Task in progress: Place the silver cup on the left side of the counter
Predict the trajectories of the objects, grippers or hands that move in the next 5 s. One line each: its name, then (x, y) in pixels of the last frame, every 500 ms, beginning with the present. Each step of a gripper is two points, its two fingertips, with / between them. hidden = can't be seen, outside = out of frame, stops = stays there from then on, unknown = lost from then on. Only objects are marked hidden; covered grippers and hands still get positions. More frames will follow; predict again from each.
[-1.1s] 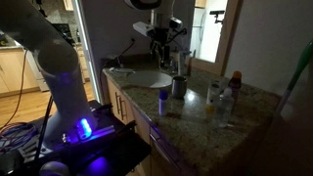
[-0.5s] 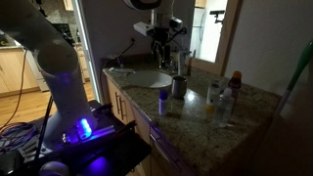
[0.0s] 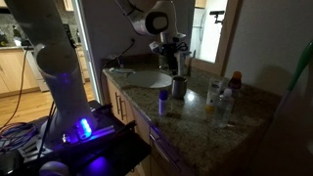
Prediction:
silver cup: (179, 88) (179, 88) (179, 88) (177, 85) (168, 65) (159, 57) (144, 48) (140, 46) (136, 46) (136, 50) (134, 53)
robot gripper: (175, 76)/(173, 70) (178, 79)/(176, 74) (179, 81)/(178, 78) (176, 79)/(175, 77) (166, 58)/(165, 57) (157, 51)/(156, 50) (142, 43)/(140, 42) (138, 41)/(136, 41) (134, 42)/(132, 42) (133, 45)/(131, 45) (132, 49)/(131, 49)

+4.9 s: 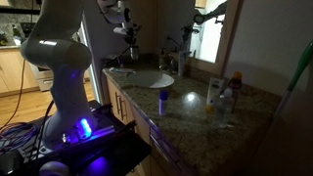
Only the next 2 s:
silver cup: (134, 53) (134, 56) (134, 58) (135, 59) (135, 61)

